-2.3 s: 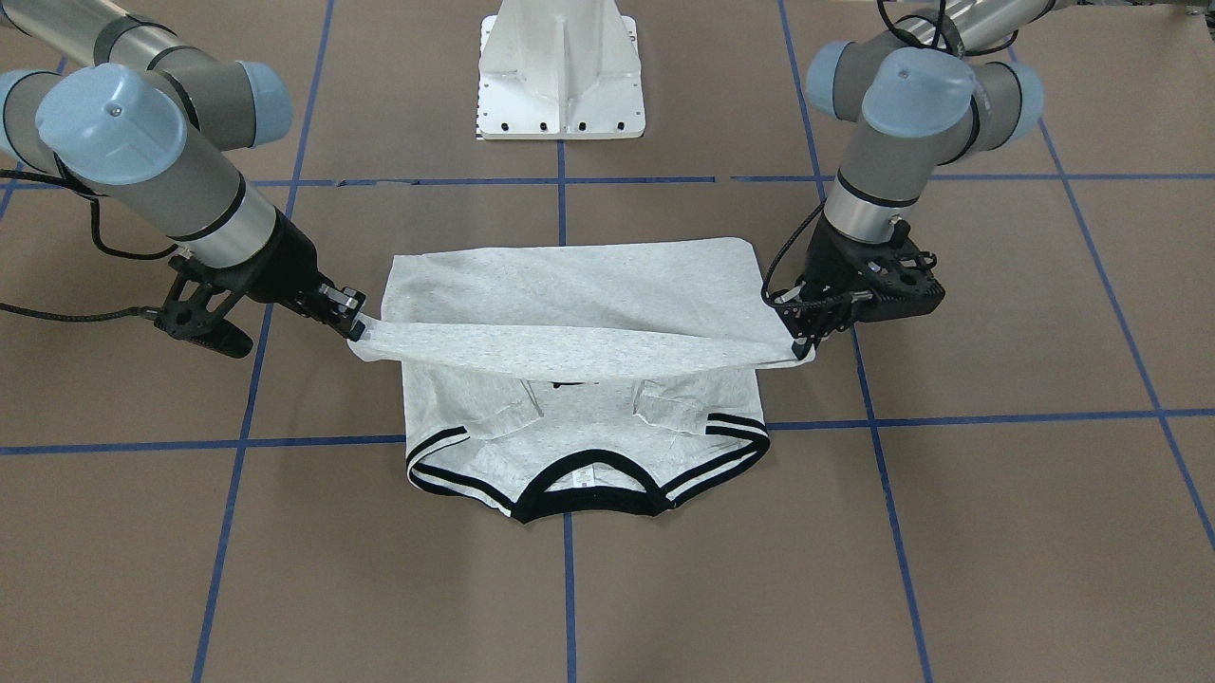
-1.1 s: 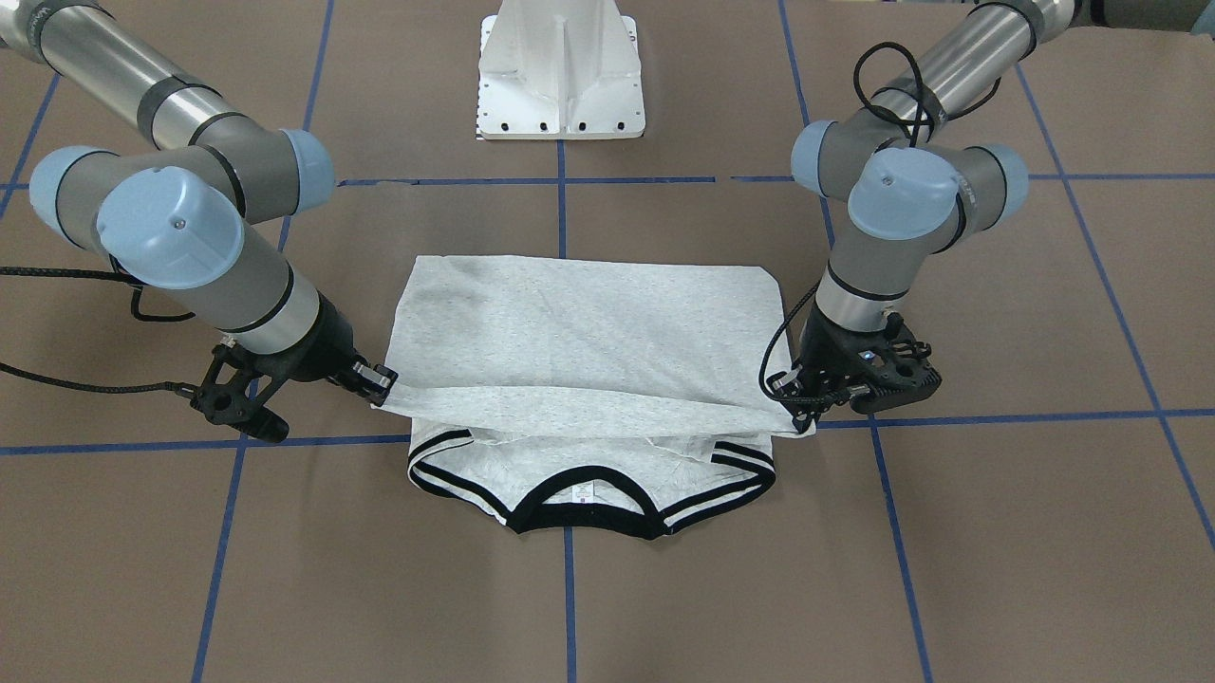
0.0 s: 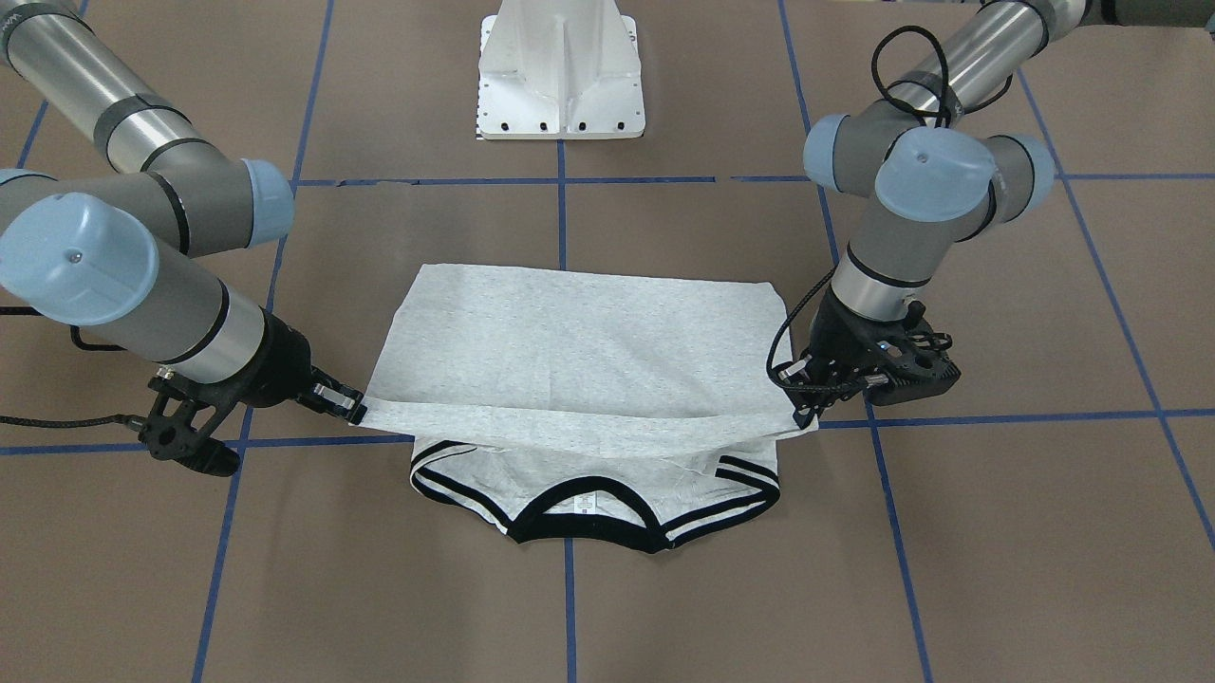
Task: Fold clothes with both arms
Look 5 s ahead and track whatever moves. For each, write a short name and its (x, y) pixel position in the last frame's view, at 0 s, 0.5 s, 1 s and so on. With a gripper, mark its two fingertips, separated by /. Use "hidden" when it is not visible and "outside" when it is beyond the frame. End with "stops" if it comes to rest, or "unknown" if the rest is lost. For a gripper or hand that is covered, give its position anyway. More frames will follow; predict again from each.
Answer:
grey T-shirt with black trim: (589, 398) (589, 399) (589, 400) (589, 400) (589, 400) (589, 400) (589, 400) (589, 400) (589, 400) (589, 400) (560, 384)
robot's left gripper: (804, 425)/(801, 426) (806, 417)/(803, 418) (803, 421)/(800, 422) (796, 426)/(789, 428) (829, 427)/(774, 445) (836, 422)/(773, 442) (828, 409)/(764, 426) stops
robot's right gripper: (363, 417)/(361, 417) (348, 420)/(346, 419) (355, 419)/(353, 419) (362, 417)/(357, 415) (376, 416)/(325, 400) (429, 337)/(367, 330) (462, 304)/(401, 302) (454, 299)/(400, 296) (441, 298)/(405, 295) (422, 294)/(422, 294) (371, 262)/(370, 262)

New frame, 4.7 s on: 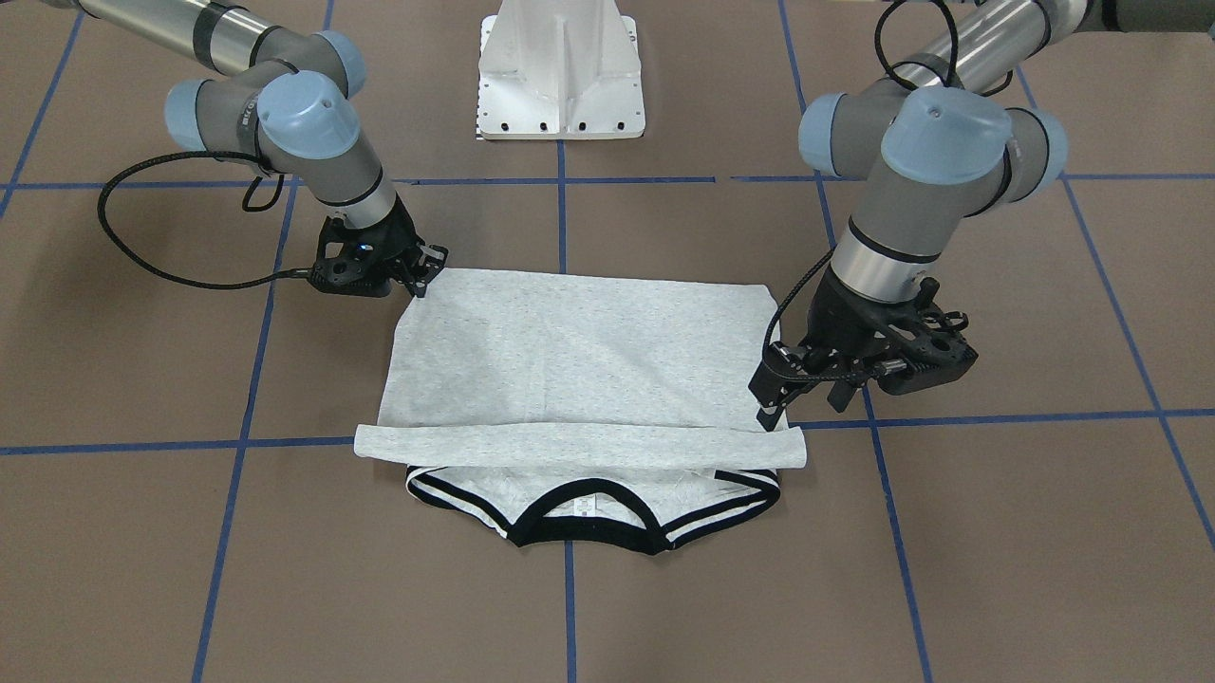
grey T-shirt with black trim: (589, 400) (543, 374) (508, 330) (479, 274) (454, 226) (454, 226) (454, 226) (454, 226) (454, 226) (454, 226) (475, 248)
robot's left gripper: (833, 410)/(768, 426) (829, 396)/(761, 407) (818, 379)/(748, 384) (813, 366)/(742, 368) (797, 346)/(727, 346) (708, 250)/(647, 250) (654, 214)/(601, 222) (652, 216)/(603, 225) (656, 216)/(610, 225) (639, 219)/(622, 222) (642, 219)/(640, 219)
robot's right gripper: (412, 288)/(411, 287) (349, 242)/(348, 242) (347, 147)/(346, 147) (383, 50)/(380, 50) (410, 52)/(369, 52) (429, 99)/(371, 100) (417, 137)/(359, 138) (417, 140)/(358, 141) (420, 146)/(361, 146) stops

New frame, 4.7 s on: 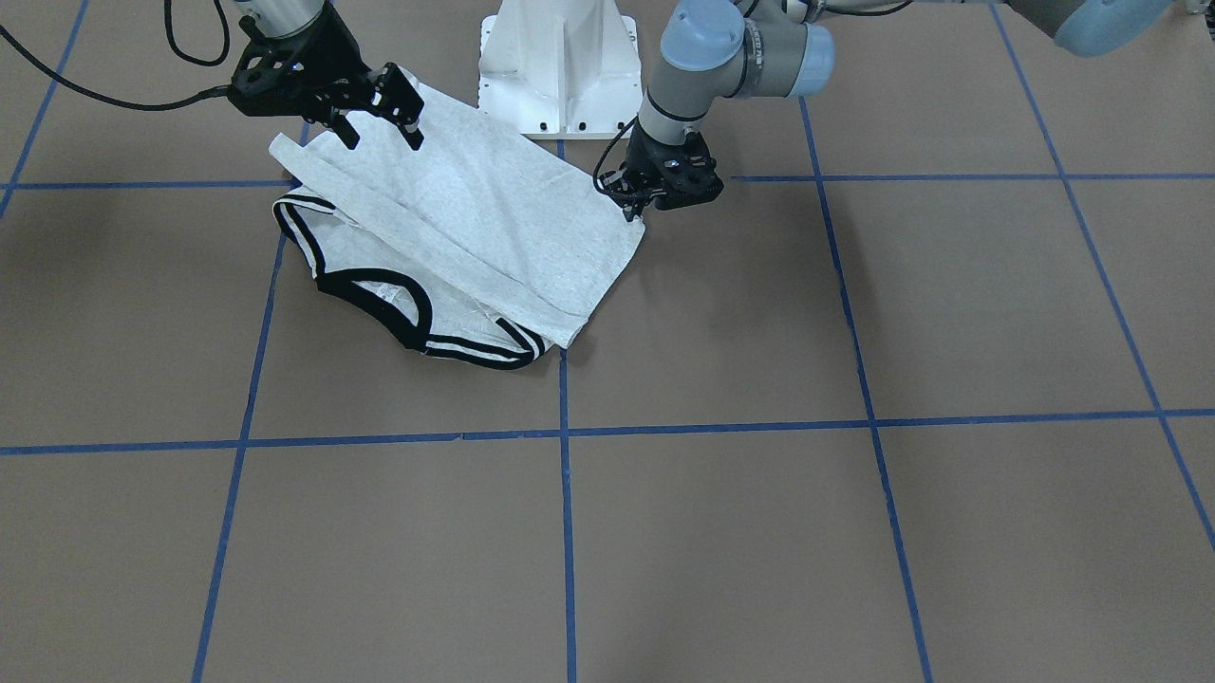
grey T-shirt with black trim: (454, 226) (487, 262) (521, 298) (548, 335) (569, 373) (578, 389) stops
robot's left gripper: (632, 218)/(628, 219) (658, 238)/(656, 238) (694, 330)/(692, 330) (715, 468)/(713, 468) (702, 524)/(699, 525) (748, 552)/(717, 557) (820, 501)/(748, 501) (848, 428)/(776, 425) (857, 413)/(785, 411) stops
robot's right gripper: (419, 149)/(360, 149) (416, 157)/(358, 156) (421, 174)/(363, 173) (423, 180)/(364, 178) (422, 185)/(363, 182) (433, 192)/(373, 189) (473, 218)/(405, 214) (527, 254)/(459, 253) (574, 272)/(510, 273) (565, 268)/(503, 269) (556, 269)/(496, 271)

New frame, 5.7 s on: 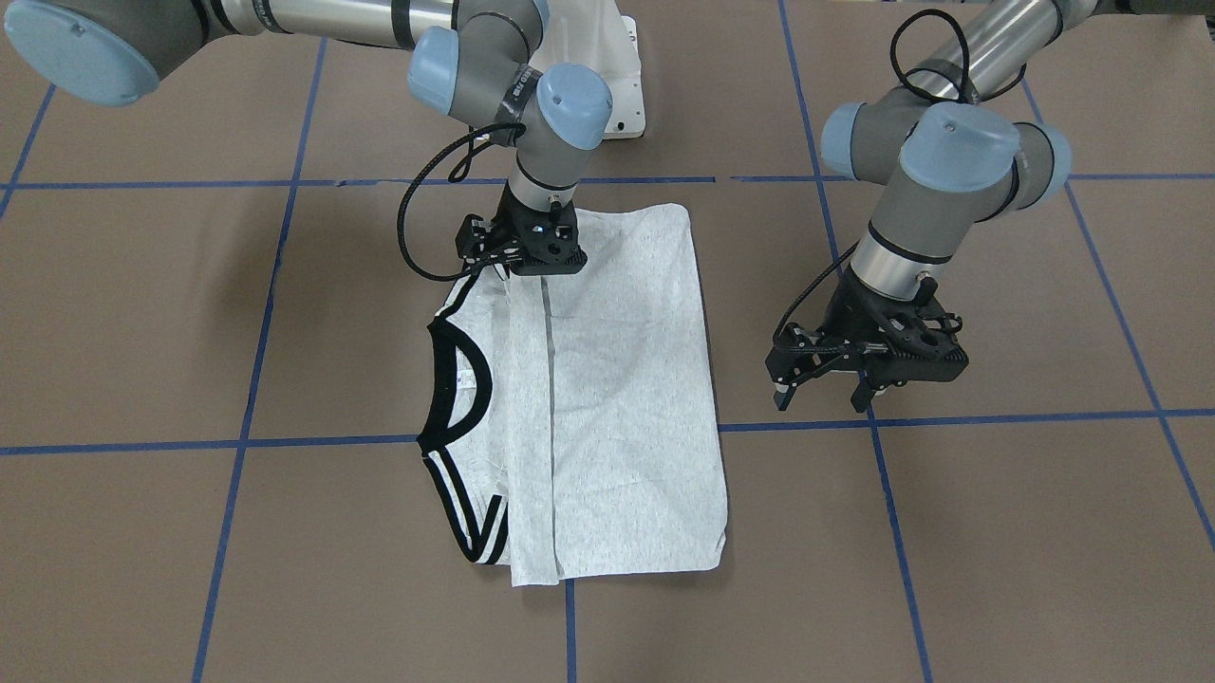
robot's left gripper: (852, 409)/(781, 407) (847, 407)/(776, 404) (835, 401)/(765, 398) (833, 400)/(763, 397) (833, 400)/(763, 396) (833, 400)/(763, 396) (831, 401)/(761, 397) stops
robot's right gripper: (537, 269)/(477, 271) (492, 268)/(430, 271) (449, 264)/(383, 270) (493, 284)/(427, 293) (536, 321)/(473, 332) (541, 339)/(479, 350) (533, 341)/(471, 351) (529, 341)/(467, 351) (513, 351)/(448, 360) (455, 363)/(387, 374) (432, 364)/(359, 377)

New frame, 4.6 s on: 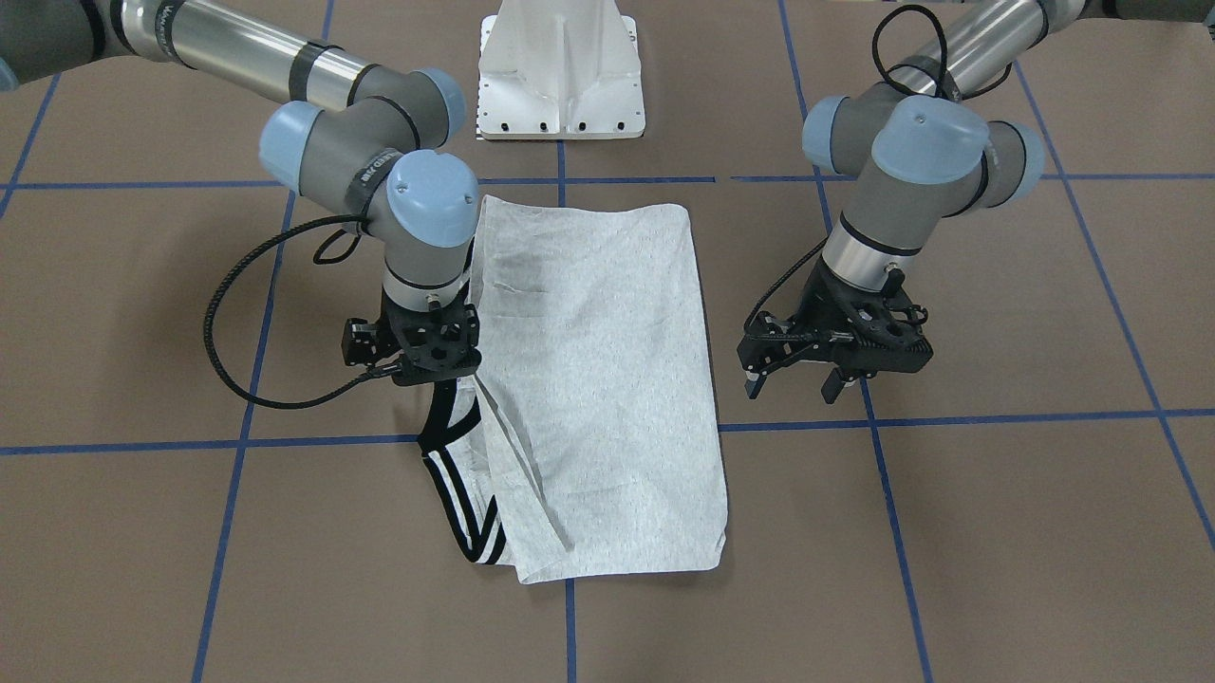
robot's left gripper: (822, 400)/(752, 395) (822, 400)/(752, 395) (825, 400)/(755, 395) (829, 400)/(758, 395) (827, 401)/(757, 395) (823, 401)/(753, 395) (819, 399)/(749, 393) (816, 396)/(746, 389) (787, 349)/(720, 338) (735, 272)/(677, 269) (699, 239)/(650, 249)
robot's right gripper: (448, 363)/(379, 374) (436, 364)/(363, 378) (508, 400)/(436, 416) (539, 442)/(470, 459) (531, 446)/(465, 463) (495, 472)/(425, 491) (434, 507)/(358, 530) (440, 501)/(362, 526) (438, 438)/(361, 460) (420, 370)/(345, 384) (427, 336)/(354, 348)

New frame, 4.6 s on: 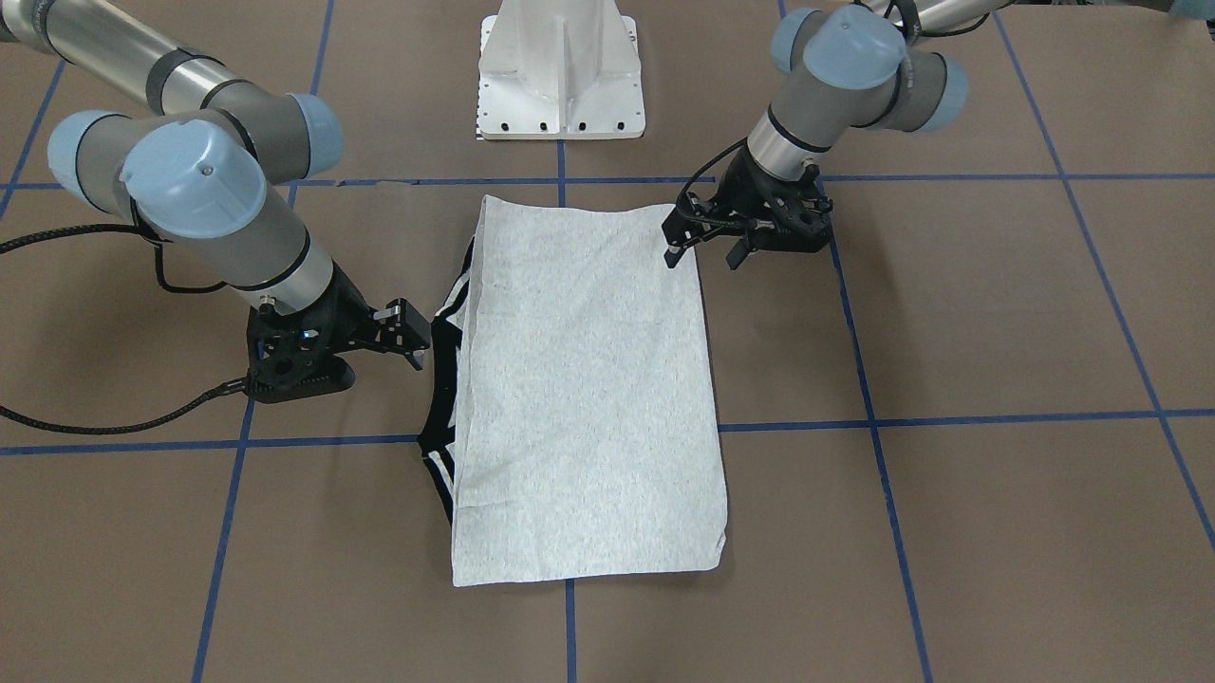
robot's left gripper: (727, 267)/(670, 265) (700, 238)/(652, 249) (711, 228)/(667, 245) (700, 219)/(660, 236) (685, 211)/(650, 226) (685, 208)/(650, 223) (689, 209)/(655, 225) (684, 210)/(653, 224) (684, 213)/(655, 226) (674, 222)/(667, 225) (679, 226)/(668, 231)
robot's right gripper: (420, 365)/(346, 379) (427, 335)/(355, 347) (426, 333)/(354, 345) (424, 333)/(351, 345) (422, 334)/(349, 345) (421, 334)/(349, 345) (421, 335)/(348, 346) (416, 336)/(344, 346) stops

